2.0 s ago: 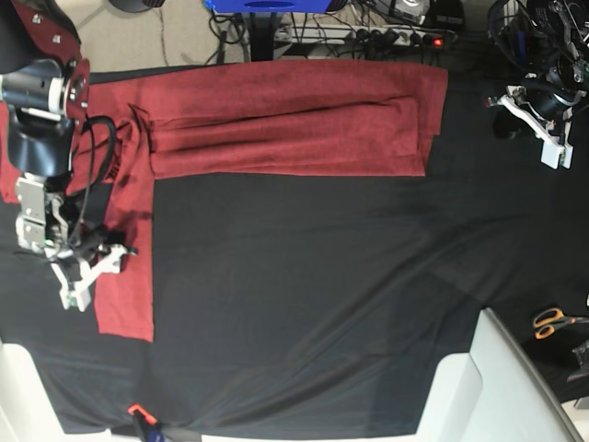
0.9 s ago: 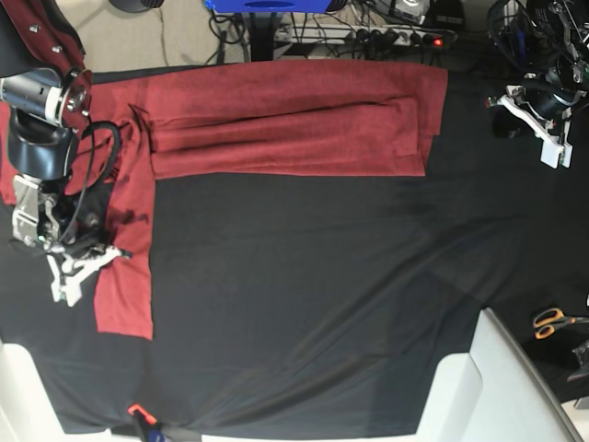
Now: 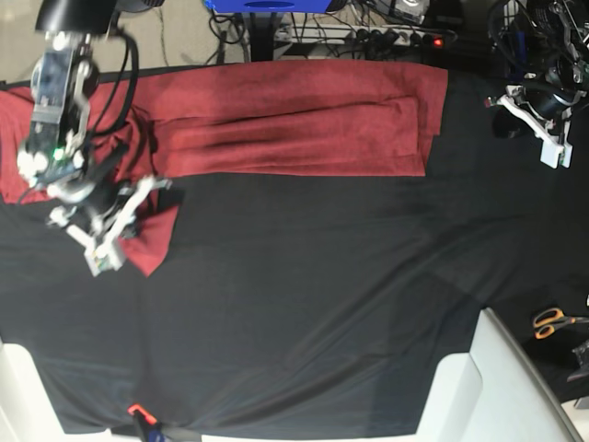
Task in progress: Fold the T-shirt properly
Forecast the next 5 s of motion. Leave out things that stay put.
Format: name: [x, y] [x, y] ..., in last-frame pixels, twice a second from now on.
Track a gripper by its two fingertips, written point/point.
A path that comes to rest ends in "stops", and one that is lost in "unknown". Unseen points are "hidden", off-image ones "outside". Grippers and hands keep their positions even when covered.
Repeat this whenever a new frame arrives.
red long-sleeved T-shirt: [208, 135] [214, 129] [215, 128] [216, 127] [216, 126] [216, 126] [216, 126] [216, 126] [216, 127] [229, 127] [259, 129]
robot's left gripper: [500, 135]/[500, 135] [500, 135]/[500, 135] [500, 135]/[500, 135] [501, 140]/[500, 140] [501, 140]/[500, 140] [501, 140]/[501, 140] [503, 138]/[503, 138] [487, 120]/[452, 119] [438, 138]/[407, 137] [397, 131]/[382, 130] [433, 139]/[431, 139]
robot's right gripper: [135, 240]/[134, 241] [184, 204]/[183, 205] [235, 163]/[234, 164] [284, 134]/[283, 134] [296, 116]/[295, 116] [309, 107]/[308, 108] [315, 114]/[283, 141] [267, 154]/[225, 180] [253, 156]/[210, 180] stops

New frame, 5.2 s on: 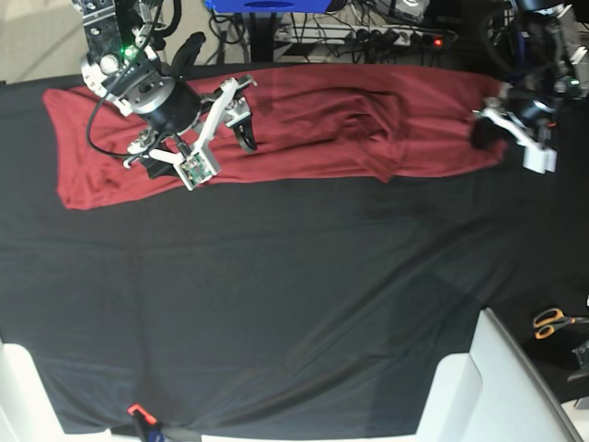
red long-sleeved T-shirt: [271, 129] [250, 130] [223, 130] [215, 131] [212, 131] stops
robot's left gripper: [479, 146]/[477, 146] [413, 143]/[410, 142] [319, 151]/[316, 149] [274, 151]/[271, 150] [258, 151]/[255, 149] [242, 155]/[239, 153] [241, 156]/[238, 154] [238, 171]/[211, 154] [201, 186]/[177, 166] [461, 198]/[461, 198] [547, 129]/[547, 129]
robot's right gripper: [253, 154]/[210, 179] [253, 155]/[210, 180] [231, 164]/[188, 185] [209, 176]/[165, 192] [211, 179]/[166, 194] [167, 194]/[124, 199] [168, 193]/[126, 199] [168, 192]/[125, 198] [166, 196]/[123, 201] [219, 163]/[199, 176] [292, 147]/[292, 148]

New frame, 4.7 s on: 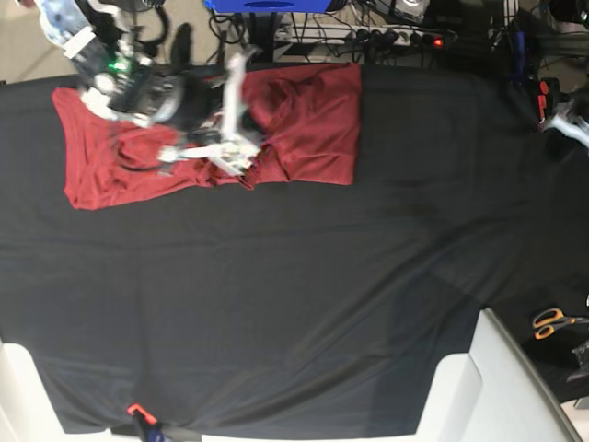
robot's left gripper: [548, 165]/[548, 165] [540, 131]/[540, 131] [537, 123]/[536, 123] [537, 123]/[536, 123] [537, 124]/[537, 124] [537, 123]/[537, 123] [537, 125]/[537, 125] [535, 117]/[535, 117] [536, 125]/[536, 125] [531, 129]/[531, 129] [526, 127]/[526, 127]
robot's right gripper: [260, 142]/[260, 143] [303, 137]/[303, 137] [285, 127]/[284, 127] [269, 114]/[268, 114] [218, 122]/[217, 122] [192, 151]/[191, 151] [246, 179]/[245, 179] [196, 193]/[195, 193] [198, 194]/[197, 194] [204, 134]/[203, 134] [192, 124]/[191, 124]

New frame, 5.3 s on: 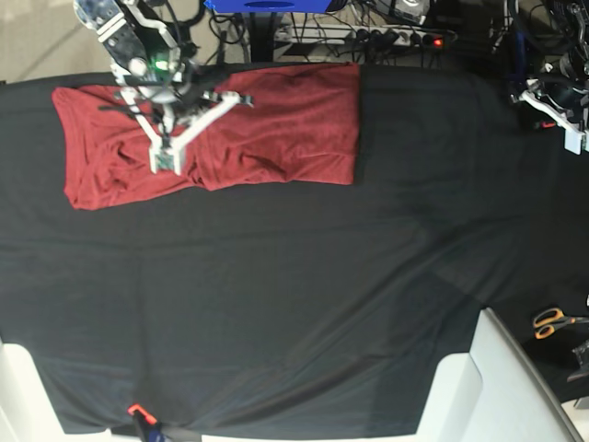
robot's right gripper: [199, 130]/[197, 130] [224, 119]/[190, 117] [205, 113]/[174, 110] [197, 109]/[185, 107] [194, 114]/[192, 113] [180, 122]/[178, 122] [202, 126]/[166, 120] [79, 205]/[56, 193] [69, 153]/[41, 137] [98, 154]/[74, 138] [120, 138]/[104, 129]

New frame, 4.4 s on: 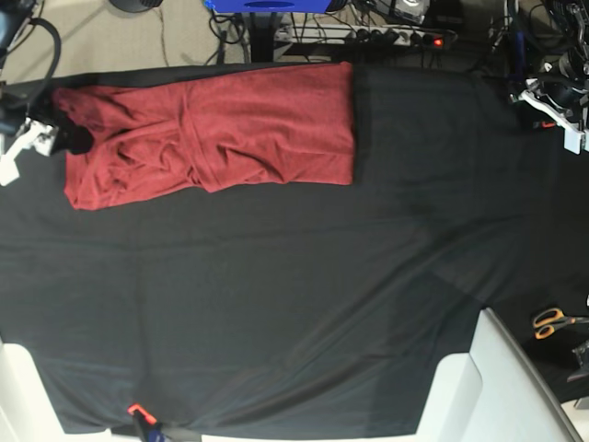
red long-sleeved T-shirt: [208, 134] [210, 133] [212, 133] [213, 132] [214, 132] [215, 131] [215, 131] [216, 131] [219, 131] [224, 133] [244, 131]
robot's right gripper: [88, 149]/[62, 134] [123, 143]/[105, 133] [123, 134]/[105, 127] [125, 135]/[107, 127] [127, 134]/[108, 127] [135, 126]/[115, 120] [132, 133]/[118, 129] [137, 133]/[127, 129] [134, 129]/[133, 128] [120, 148]/[118, 148] [171, 152]/[169, 152]

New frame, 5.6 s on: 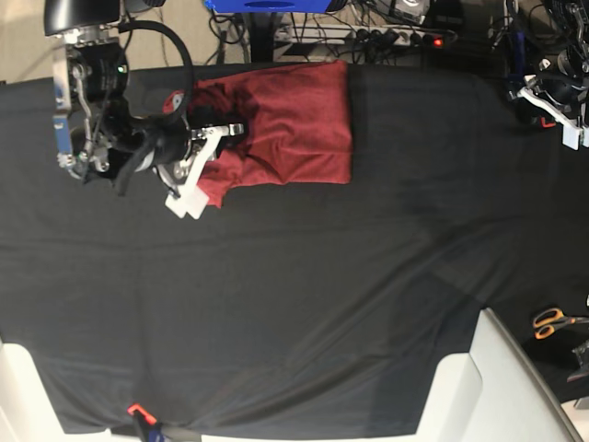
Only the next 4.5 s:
robot's right gripper: [241, 140]/[238, 140] [274, 124]/[271, 124] [285, 125]/[282, 125] [304, 131]/[275, 131] [332, 121]/[302, 129] [353, 102]/[323, 116] [357, 128]/[327, 148] [231, 154]/[230, 154] [235, 143]/[235, 143] [266, 150]/[265, 150]

